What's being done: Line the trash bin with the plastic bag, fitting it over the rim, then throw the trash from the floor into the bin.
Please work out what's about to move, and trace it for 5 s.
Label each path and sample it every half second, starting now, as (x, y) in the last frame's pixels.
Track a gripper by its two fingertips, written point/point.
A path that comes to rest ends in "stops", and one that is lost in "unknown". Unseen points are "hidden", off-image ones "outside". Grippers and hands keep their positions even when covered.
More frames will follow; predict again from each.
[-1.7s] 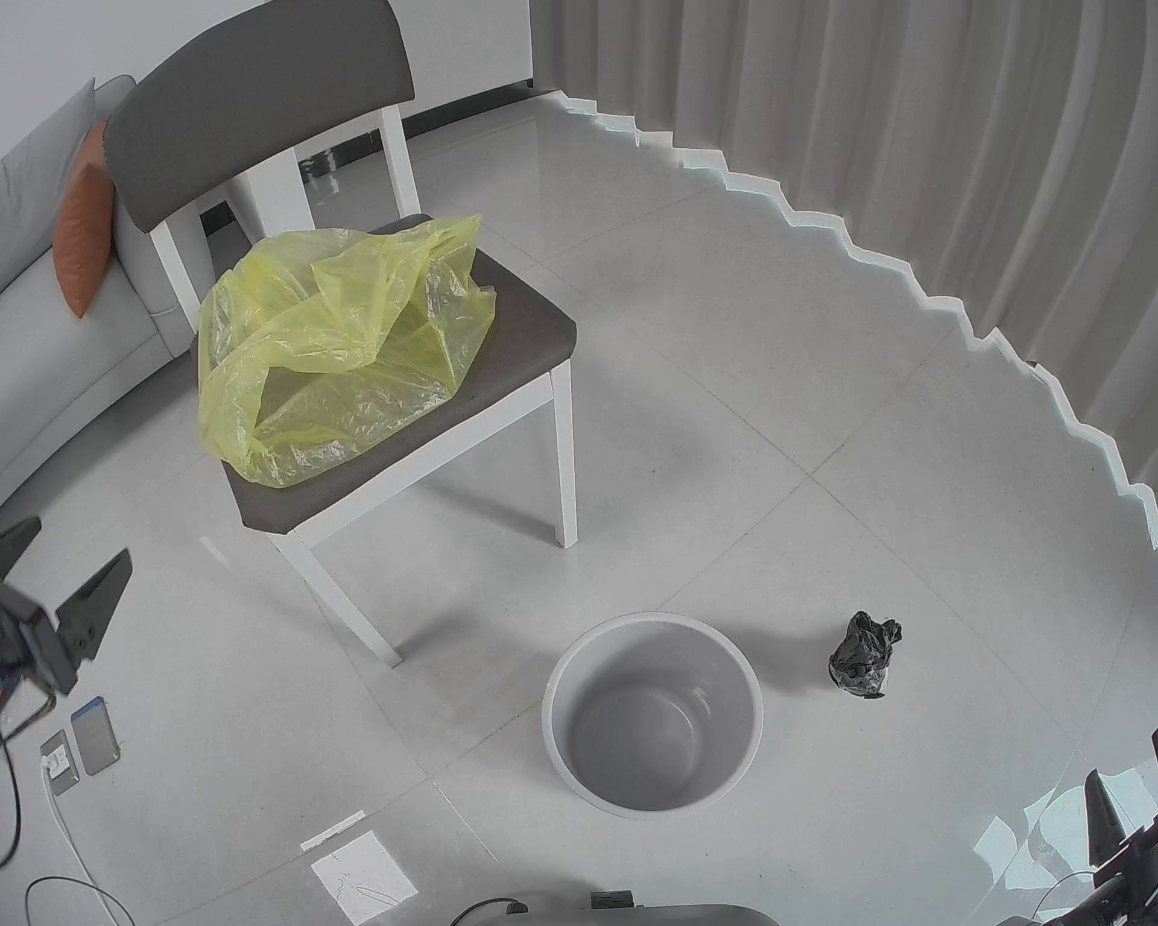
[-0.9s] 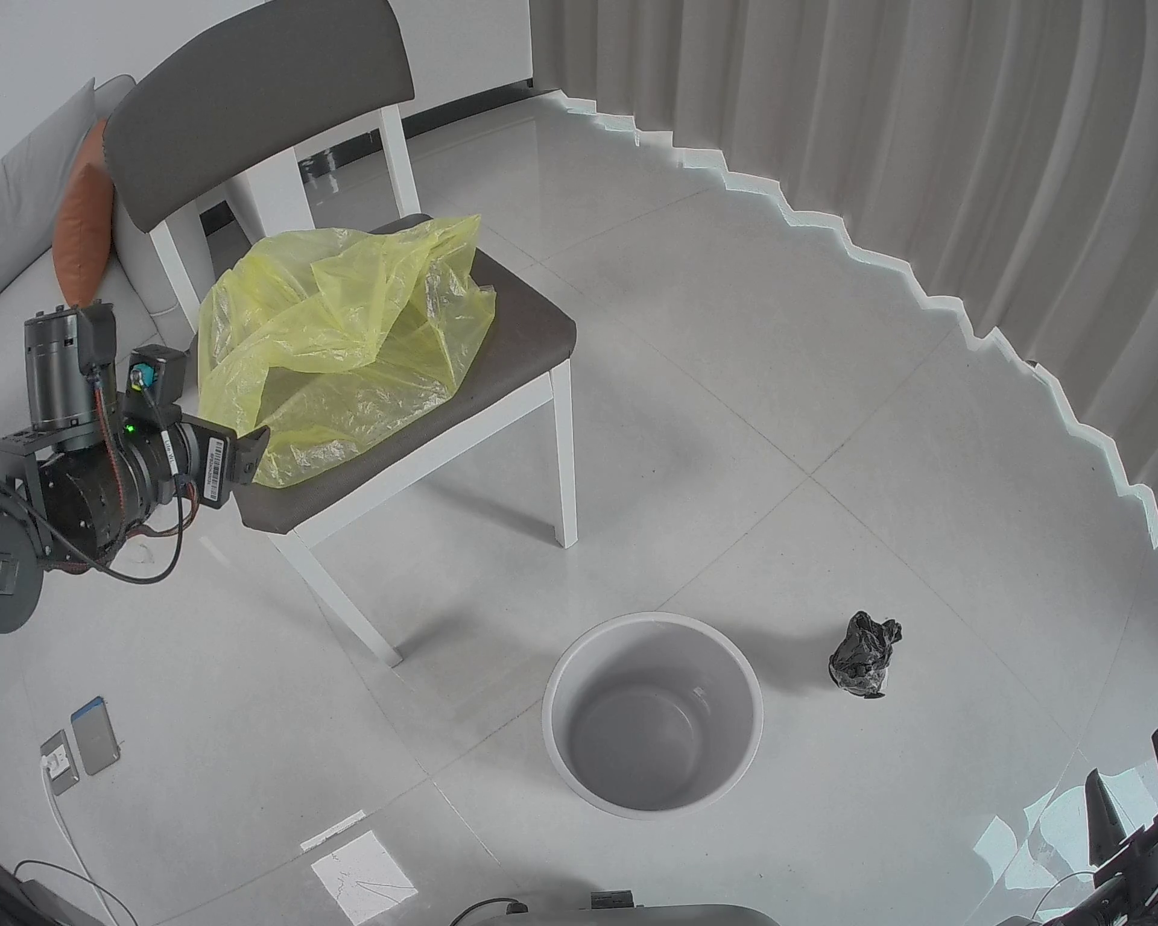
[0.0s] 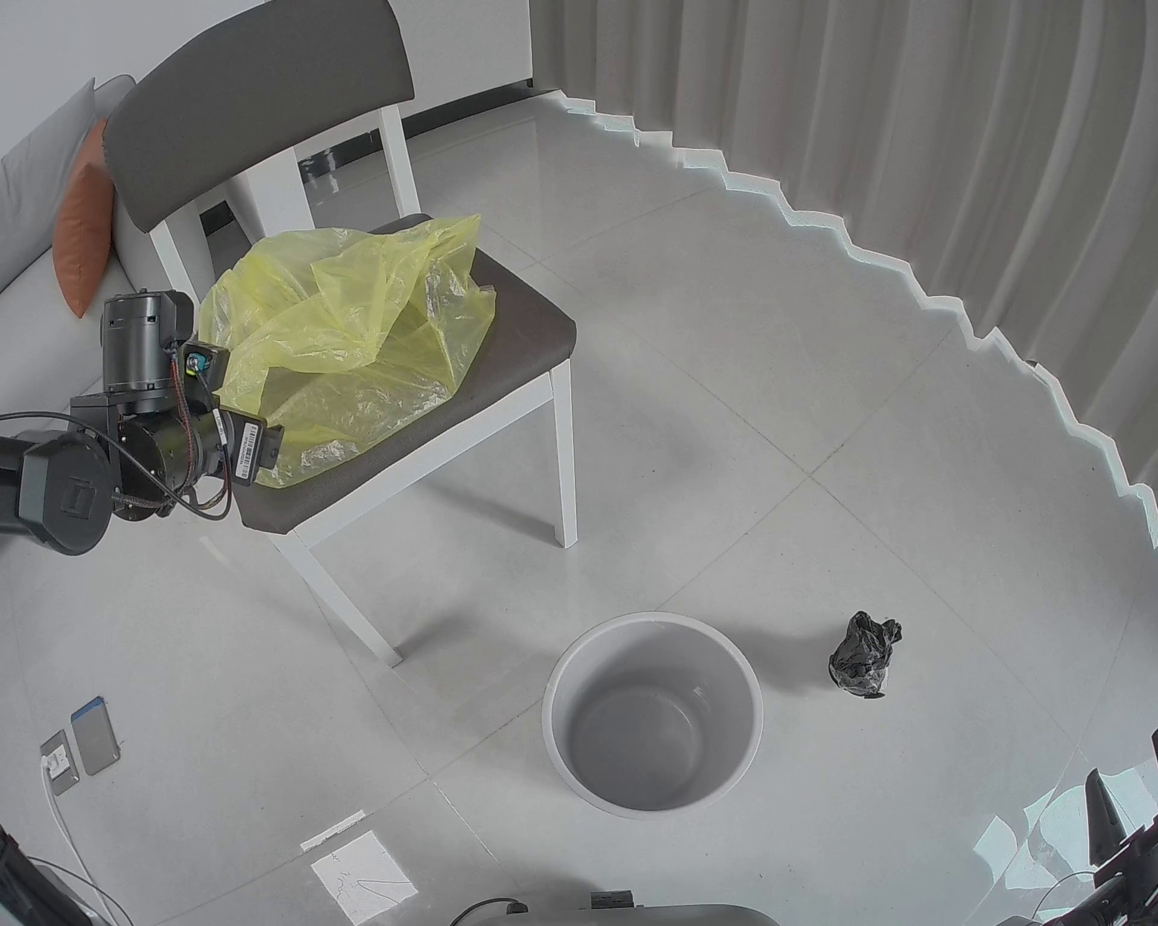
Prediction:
yellow plastic bag: (338, 345) (337, 345) (337, 345) (364, 307) (411, 273) (484, 281) (546, 279) (585, 278) (656, 286) (684, 283) (690, 279)
robot's left gripper: (190, 409)/(278, 439) (186, 418)/(265, 443) (235, 410)/(240, 411) (280, 319)/(285, 320) (292, 208)/(297, 211) (321, 129)/(326, 134) (371, 95)/(377, 100) (418, 24)/(424, 28) (512, 18)/(520, 23) (543, 20)/(551, 25) (545, 17)/(553, 22)
robot's right gripper: (1098, 769)/(1157, 733) (1098, 769)/(1156, 733) (1098, 769)/(1157, 733) outside outside (1152, 428)/outside (1082, 387)/(1106, 389) (993, 324)/(1021, 354) (906, 341)/(949, 367) (902, 385)/(947, 403) (882, 354)/(932, 376)

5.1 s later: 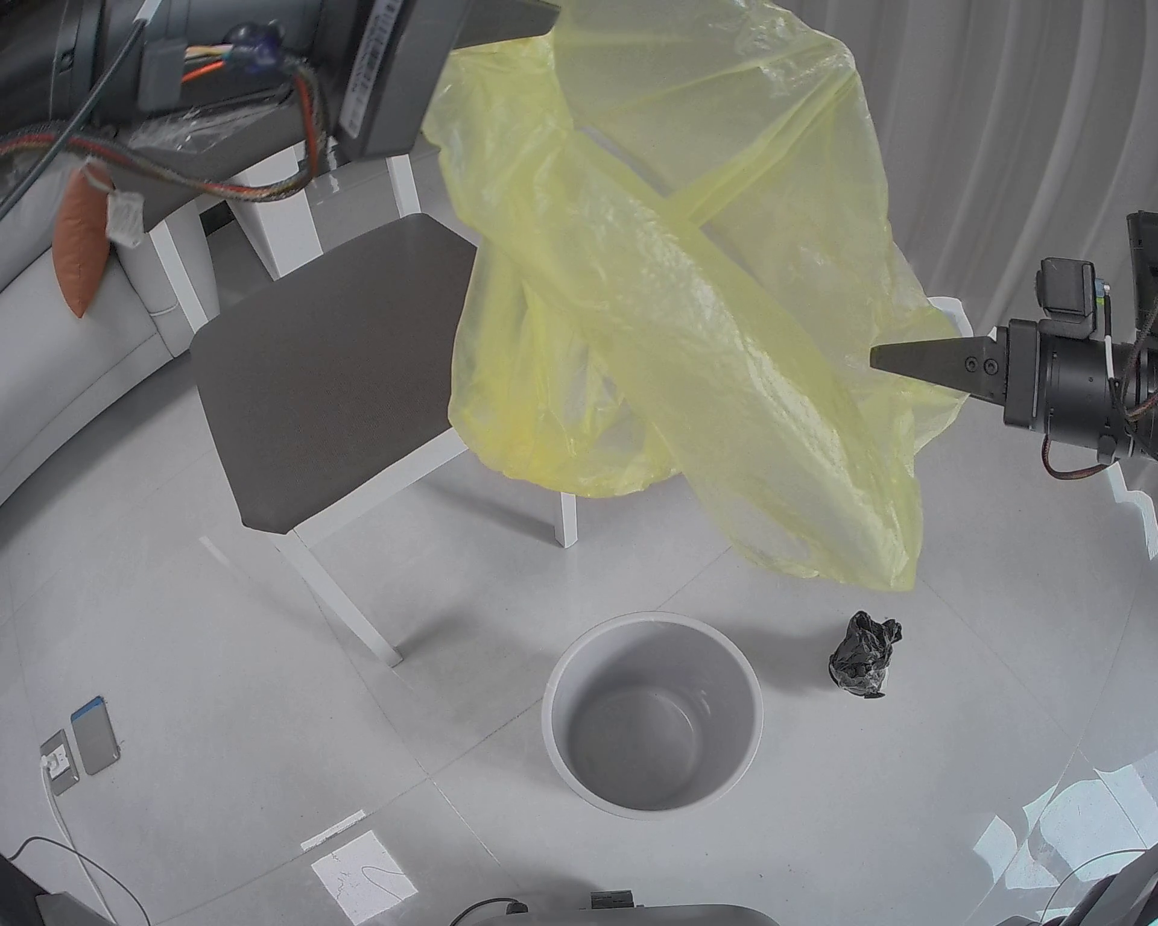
yellow plastic bag: (691, 279) (698, 293) (689, 383) (679, 472) (682, 577) (701, 677) (706, 721) (699, 740) (692, 760) (684, 778) (676, 792)
robot's left gripper: (546, 20)/(554, 25) (543, 32)/(551, 37) (527, 85)/(536, 88) (492, 323)/(500, 324) (469, 487)/(476, 489) (522, 582)/(529, 584) (558, 670)/(564, 672) (551, 705)/(557, 708) (556, 723)/(562, 725) (557, 759)/(562, 760) (544, 784)/(549, 786)
robot's right gripper: (876, 354)/(928, 375) (887, 391)/(908, 397) (915, 426)/(918, 426) (935, 470)/(937, 470) (903, 542)/(906, 542) (873, 591)/(877, 590) (842, 638)/(845, 637) (802, 639)/(805, 638) (782, 655)/(785, 653) (785, 698)/(788, 697) (791, 713)/(794, 711)

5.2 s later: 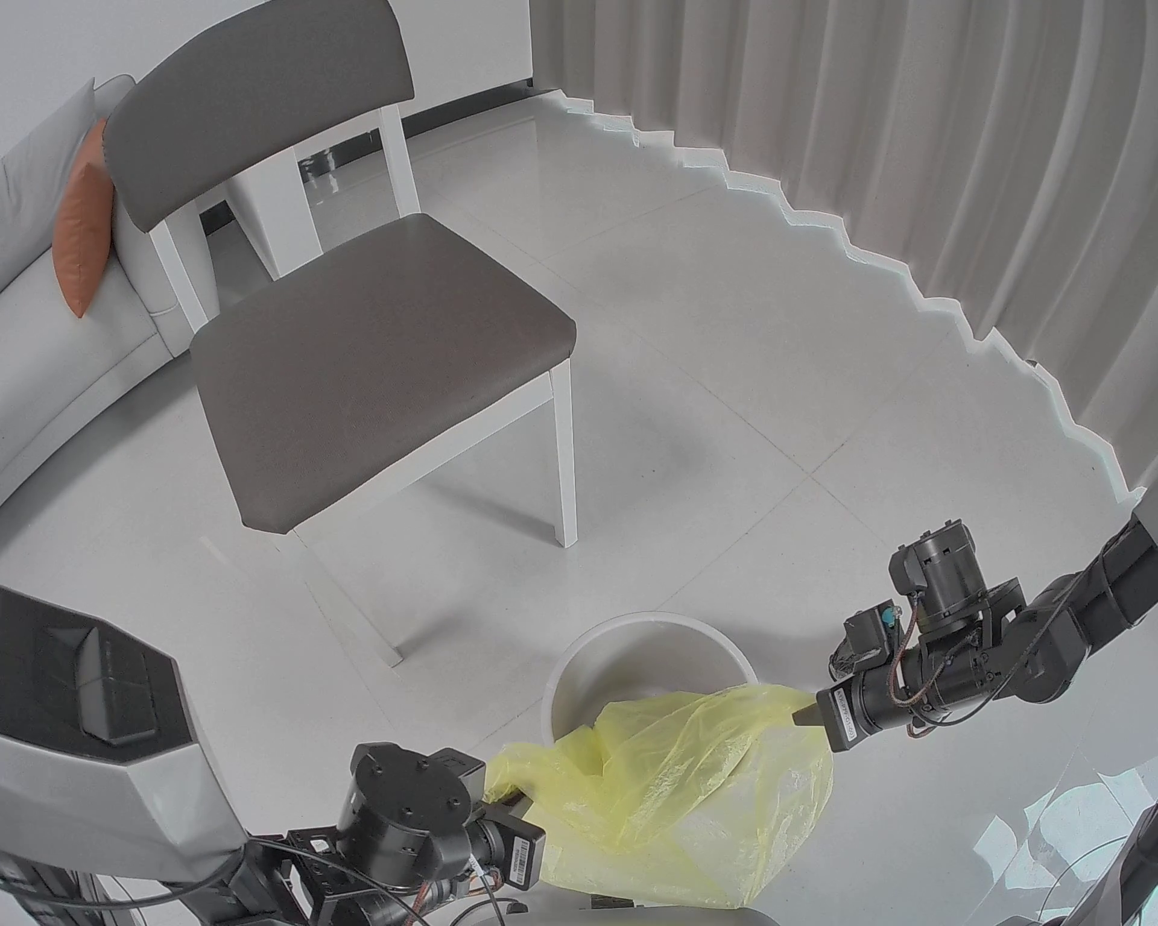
yellow plastic bag: (673, 798) (666, 796) (656, 769) (647, 742) (637, 714) (634, 711) (632, 708) (630, 705) (626, 700) (623, 701) (626, 727)
robot's left gripper: (529, 790)/(535, 792) (532, 788)/(537, 790) (496, 727)/(501, 729) (492, 718)/(497, 719) (484, 709)/(489, 710) (483, 714)/(488, 715) (487, 720)/(492, 721) (472, 705)/(476, 706) (474, 692)/(478, 692) (468, 699)/(472, 700) (459, 755)/(463, 756)
robot's right gripper: (797, 717)/(800, 715) (782, 716)/(785, 714) (767, 650)/(770, 649) (761, 640)/(765, 639) (764, 612)/(767, 611) (759, 615)/(762, 613) (765, 628)/(768, 627) (760, 597)/(764, 596) (757, 596)/(760, 595) (756, 606)/(759, 605) (781, 638)/(783, 636)

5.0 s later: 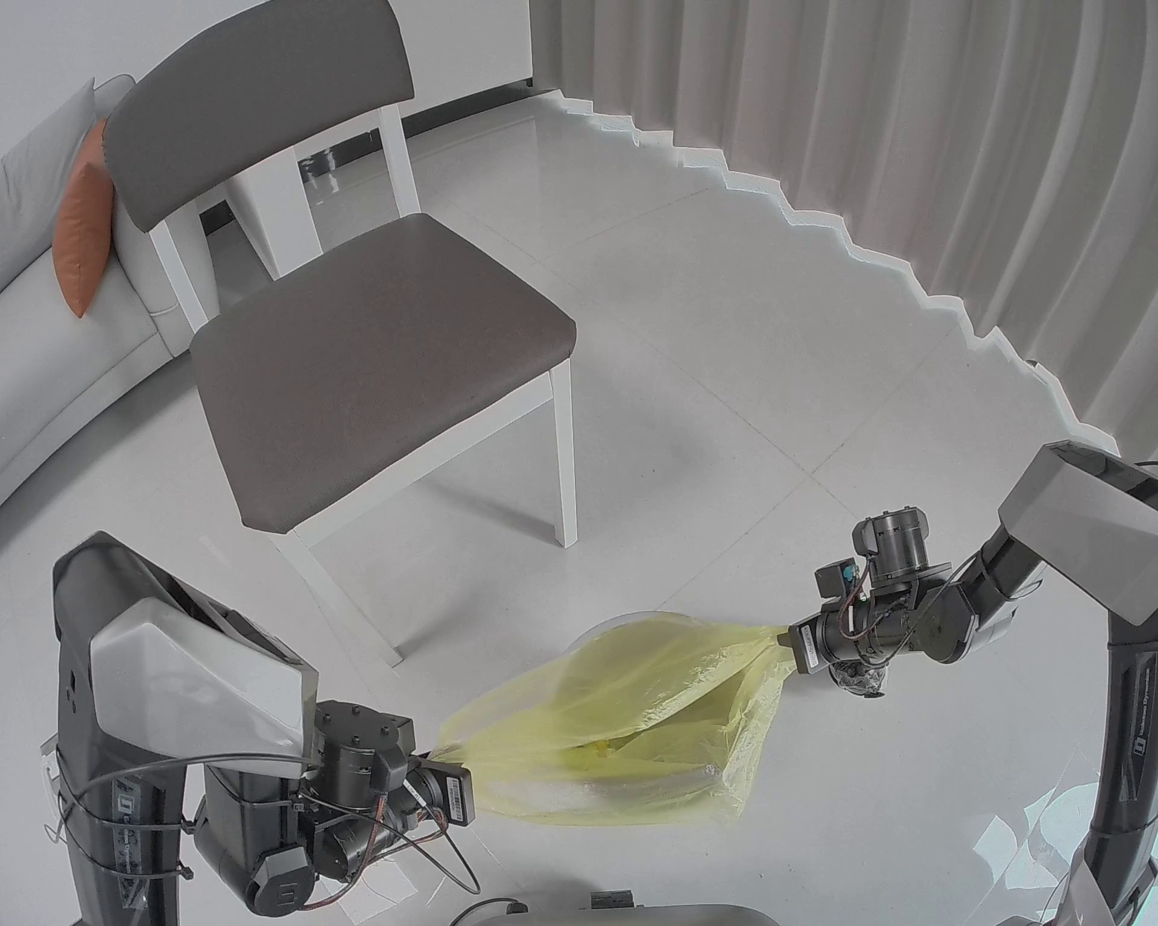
robot's left gripper: (459, 755)/(463, 756) (490, 763)/(494, 764) (494, 741)/(498, 742) (500, 713)/(505, 714) (505, 703)/(514, 705) (420, 727)/(505, 753) (416, 706)/(502, 733) (419, 703)/(507, 729) (411, 689)/(502, 714) (397, 688)/(487, 713) (396, 685)/(487, 710)
robot's right gripper: (781, 638)/(783, 636) (768, 637)/(771, 635) (767, 653)/(772, 650) (770, 648)/(829, 617) (772, 626)/(834, 591) (736, 657)/(795, 598) (737, 712)/(775, 620) (700, 735)/(732, 642) (692, 731)/(723, 648) (674, 728)/(705, 644) (663, 738)/(693, 655)

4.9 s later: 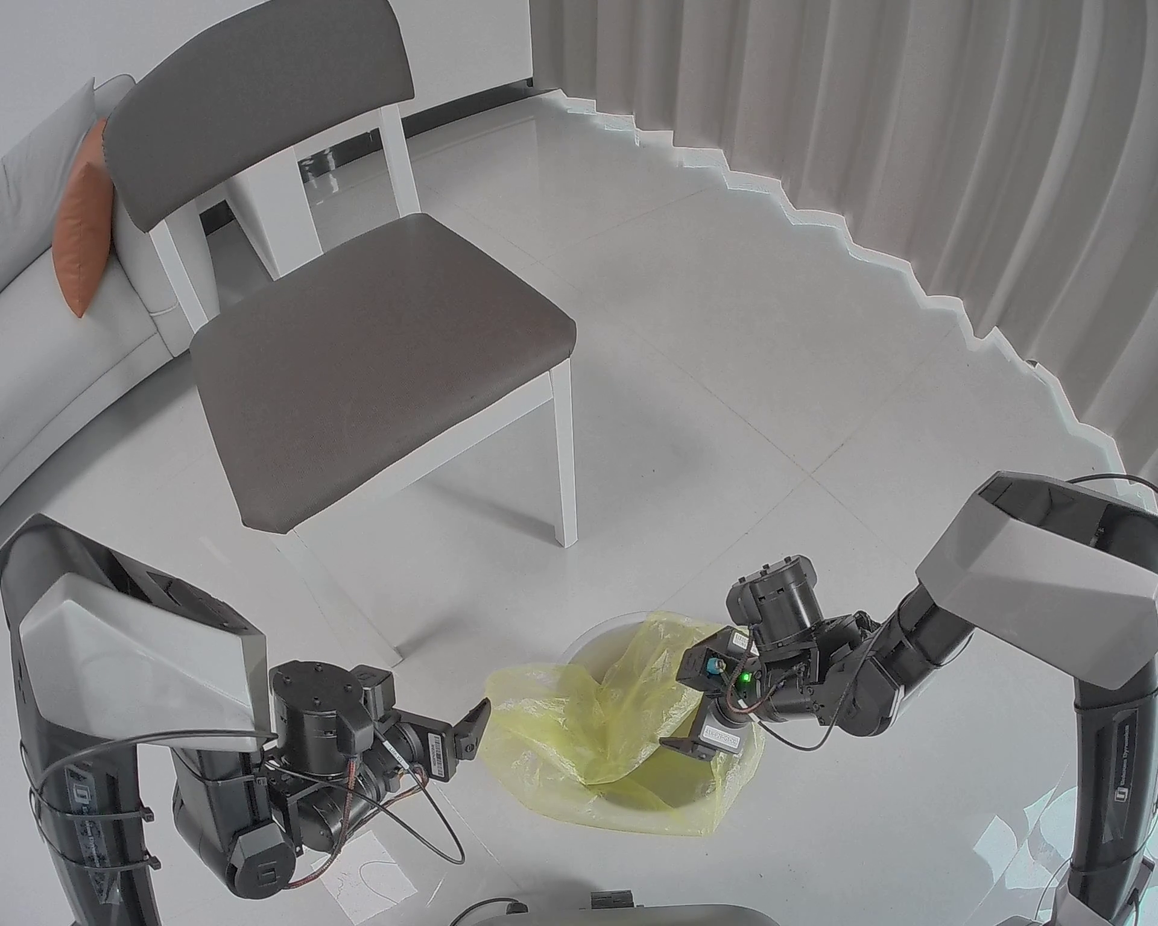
yellow plastic bag: (631, 732) (632, 730) (633, 728) (631, 731) (631, 731) (631, 731) (630, 731) (627, 731) (627, 727) (630, 719) (630, 707)
robot's left gripper: (395, 685)/(486, 710) (394, 685)/(485, 709) (389, 692)/(480, 715) (385, 686)/(477, 709) (390, 685)/(483, 709) (391, 690)/(485, 716) (391, 688)/(485, 714) (370, 629)/(465, 649) (365, 627)/(461, 646) (366, 652)/(462, 673) (378, 668)/(475, 693)
robot's right gripper: (664, 737)/(694, 654) (682, 691)/(685, 684) (688, 644)/(690, 640) (711, 549)/(713, 545) (694, 647)/(721, 586) (659, 748)/(686, 653) (651, 772)/(673, 682) (647, 746)/(667, 674) (651, 678)/(652, 674) (652, 603)/(654, 599) (648, 566)/(650, 562)

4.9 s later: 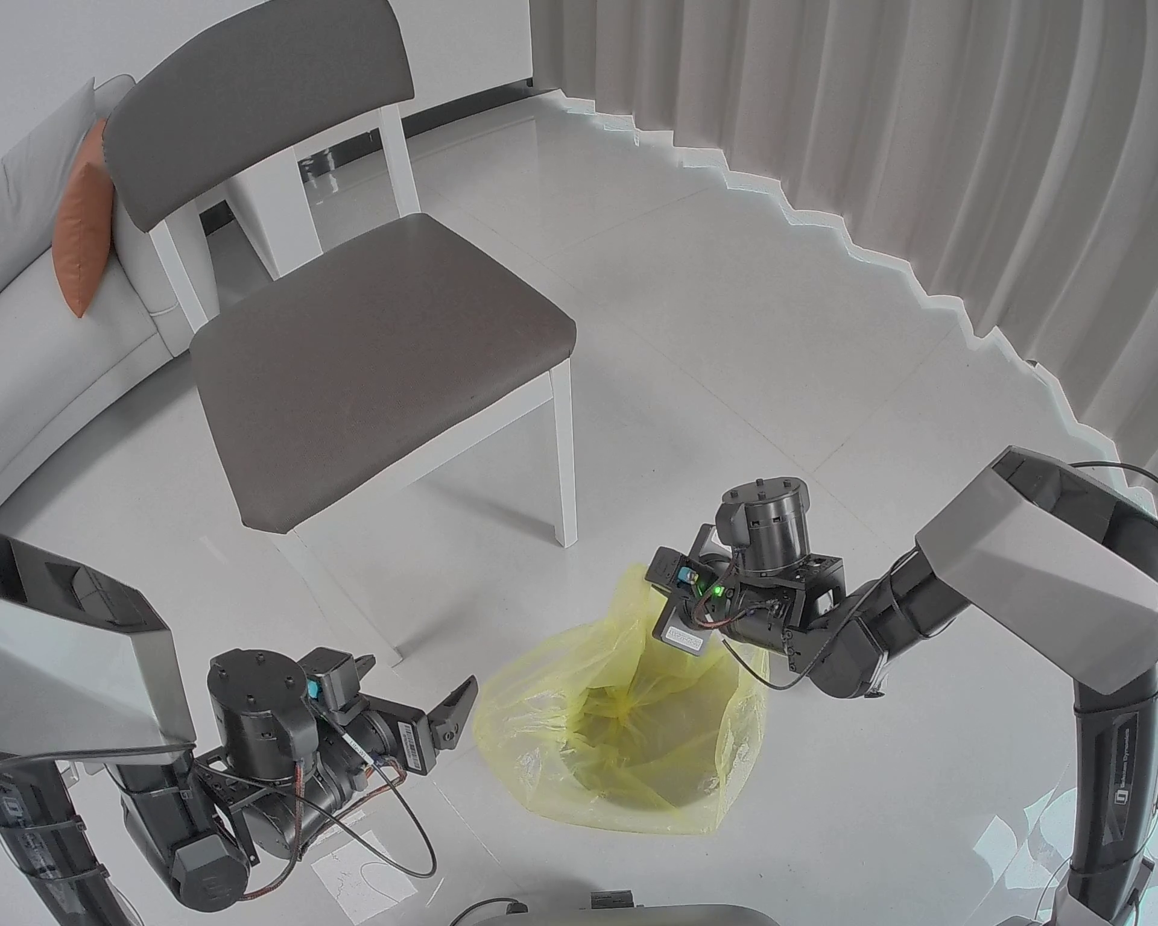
robot's left gripper: (377, 664)/(473, 688) (378, 673)/(474, 698) (375, 677)/(472, 702) (426, 669)/(524, 696) (459, 660)/(549, 687) (469, 665)/(549, 686) (479, 669)/(556, 685) (517, 678)/(521, 679) (519, 682)/(523, 682) (525, 696)/(529, 697) (518, 711)/(522, 712)
robot's right gripper: (649, 574)/(651, 570) (647, 542)/(649, 538) (644, 564)/(646, 560) (647, 582)/(692, 514) (676, 566)/(747, 520) (716, 634)/(787, 591) (723, 640)/(792, 598) (755, 624)/(759, 623) (761, 631)/(764, 629) (749, 645)/(752, 644) (750, 661)/(753, 659)

